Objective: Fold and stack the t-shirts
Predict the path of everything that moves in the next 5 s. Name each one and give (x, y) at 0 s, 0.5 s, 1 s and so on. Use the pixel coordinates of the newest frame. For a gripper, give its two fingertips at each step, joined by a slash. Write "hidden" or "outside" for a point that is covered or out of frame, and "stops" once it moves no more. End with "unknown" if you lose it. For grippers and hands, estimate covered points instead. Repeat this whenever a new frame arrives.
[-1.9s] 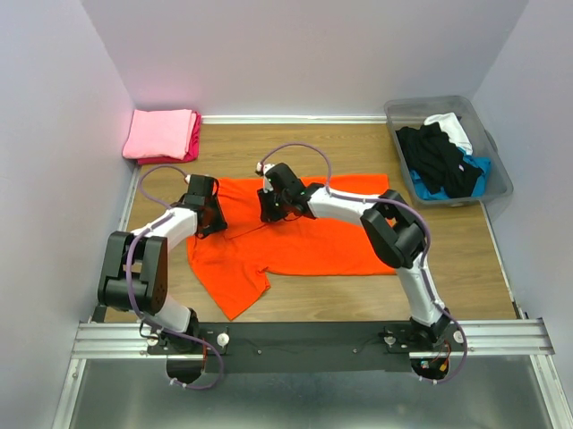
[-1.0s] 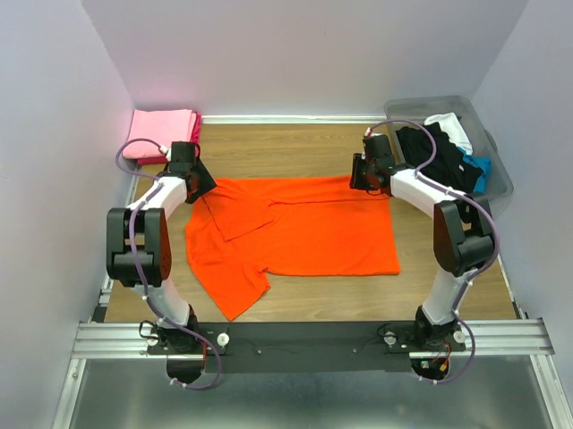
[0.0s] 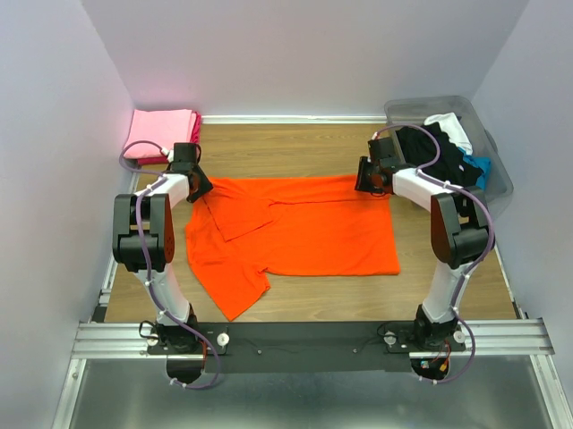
robot's left gripper: (201, 193)/(207, 189) (203, 195)/(203, 195) (199, 203)/(200, 203) (190, 193)/(200, 186) (201, 182)/(204, 180) (194, 185)/(197, 183) (182, 184)/(198, 171) (203, 216)/(217, 208) (212, 235)/(218, 231) (217, 237)/(219, 236) (217, 239)/(219, 238)
robot's right gripper: (357, 187)/(365, 189) (358, 188)/(367, 190) (359, 191)/(368, 193) (361, 184)/(369, 186) (364, 178)/(372, 180) (373, 184)/(381, 187) (373, 181)/(381, 183) (329, 190)/(337, 191) (325, 197)/(333, 198) (327, 203)/(335, 204) (327, 204)/(335, 205)

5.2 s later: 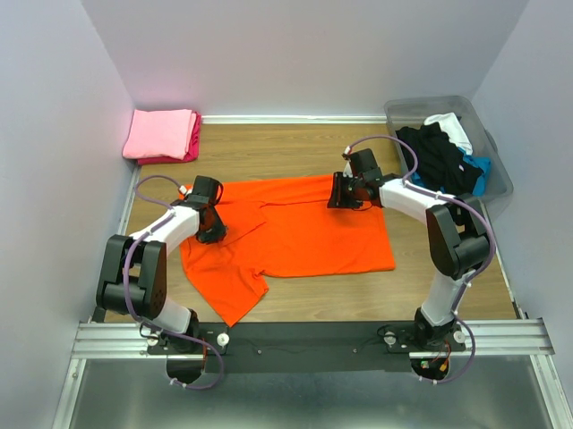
orange t-shirt: (277, 235) (277, 235) (278, 236) (278, 236) (278, 236) (278, 235) (280, 228) (282, 215) stops
robot's left gripper: (219, 239)/(221, 238) (222, 238)/(222, 238) (224, 241)/(224, 241) (224, 242)/(224, 242) (214, 242)/(230, 234) (202, 197)/(208, 193) (199, 179)/(204, 175) (196, 171)/(214, 159) (186, 224)/(208, 212) (190, 249)/(204, 242) (194, 250)/(201, 247)
robot's right gripper: (328, 206)/(336, 206) (329, 207)/(337, 207) (329, 206)/(337, 207) (329, 206)/(337, 207) (333, 204)/(342, 205) (353, 182)/(361, 184) (359, 170)/(367, 172) (357, 161)/(367, 163) (370, 204)/(386, 207) (381, 239)/(397, 244) (382, 246)/(399, 252)

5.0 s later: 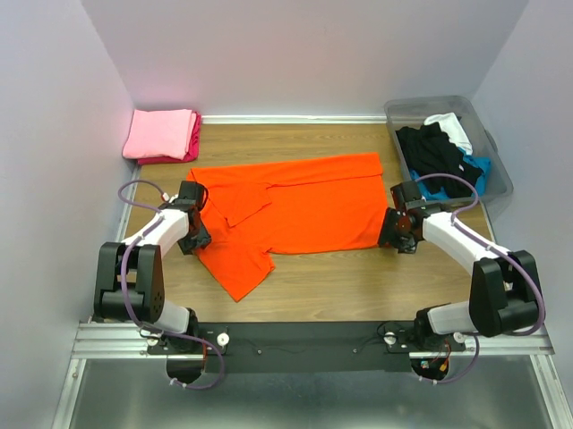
orange t-shirt: (282, 215) (282, 215) (282, 215) (282, 214) (282, 214) (281, 212) (281, 210) (280, 206) (279, 202) stops
robot's left gripper: (193, 252)/(202, 247) (198, 246)/(198, 246) (198, 245)/(198, 245) (199, 245)/(199, 245) (199, 245)/(199, 245) (198, 246)/(198, 246) (191, 237)/(191, 237) (193, 222)/(193, 222) (189, 210)/(189, 210) (190, 206)/(190, 206) (192, 205)/(192, 205)
robot's right gripper: (382, 245)/(398, 250) (390, 244)/(405, 253) (387, 244)/(397, 252) (387, 241)/(396, 248) (387, 240)/(396, 247) (394, 244)/(394, 244) (399, 241)/(399, 241) (393, 213)/(393, 213) (392, 208)/(392, 208) (390, 204)/(390, 204) (388, 203)/(388, 203)

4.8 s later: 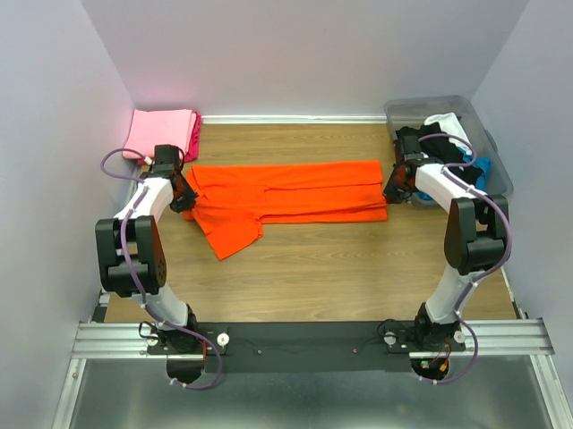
robot's left gripper: (191, 206)/(191, 206) (192, 205)/(192, 205) (177, 200)/(197, 186) (197, 240)/(220, 229) (209, 253)/(225, 246) (221, 247)/(222, 247) (222, 247)/(222, 247) (216, 198)/(216, 198) (220, 174)/(220, 174) (221, 168)/(221, 168) (221, 164)/(224, 163)
robot's right gripper: (389, 202)/(389, 202) (388, 202)/(388, 202) (381, 189)/(392, 193) (331, 198)/(342, 199) (279, 233)/(288, 232) (257, 232)/(266, 233) (257, 234)/(257, 234) (254, 192)/(254, 192) (257, 186)/(257, 186) (260, 185)/(269, 186) (293, 191)/(307, 190)

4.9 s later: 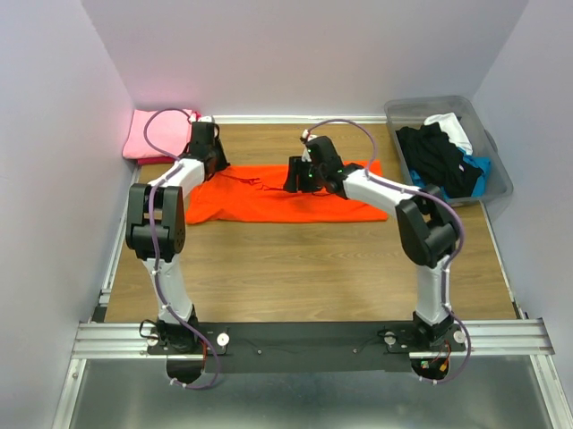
robot's left gripper: (222, 163)/(222, 163) (204, 162)/(224, 154) (195, 211)/(202, 207) (192, 217)/(196, 215) (181, 231)/(190, 224) (171, 219)/(188, 207) (172, 221)/(189, 210) (179, 221)/(197, 209) (203, 203)/(220, 193) (230, 169)/(232, 168) (243, 193)/(244, 192)
robot's right gripper: (285, 189)/(298, 188) (331, 206)/(345, 207) (362, 207)/(374, 211) (374, 211)/(384, 216) (380, 215)/(389, 220) (359, 190)/(362, 191) (350, 197)/(351, 197) (348, 185)/(350, 185) (282, 173)/(289, 172) (280, 197)/(287, 195) (294, 212)/(302, 211)

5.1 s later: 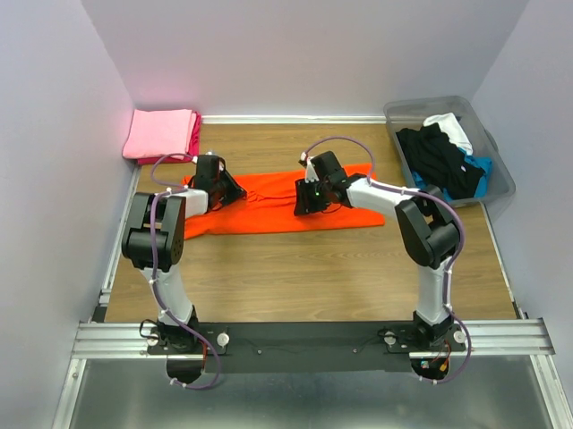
orange t-shirt: (281, 202) (281, 202) (281, 202) (292, 203) (308, 221) (307, 222) (307, 222) (304, 220) (295, 215) stops
robot's left gripper: (245, 193)/(245, 192) (227, 179)/(237, 172) (214, 220)/(225, 213) (220, 196)/(230, 191) (239, 160)/(254, 156) (228, 150)/(244, 144) (235, 171)/(238, 169) (228, 162)/(232, 160) (226, 150)/(229, 149) (225, 139)/(242, 131) (267, 139)/(287, 132)
robot's right gripper: (295, 213)/(302, 211) (320, 199)/(329, 197) (335, 210)/(344, 209) (339, 236)/(348, 235) (317, 271)/(326, 269) (316, 273)/(326, 270) (316, 271)/(325, 268) (315, 273)/(324, 270) (299, 266)/(309, 264) (292, 257)/(303, 254) (337, 255)/(355, 249)

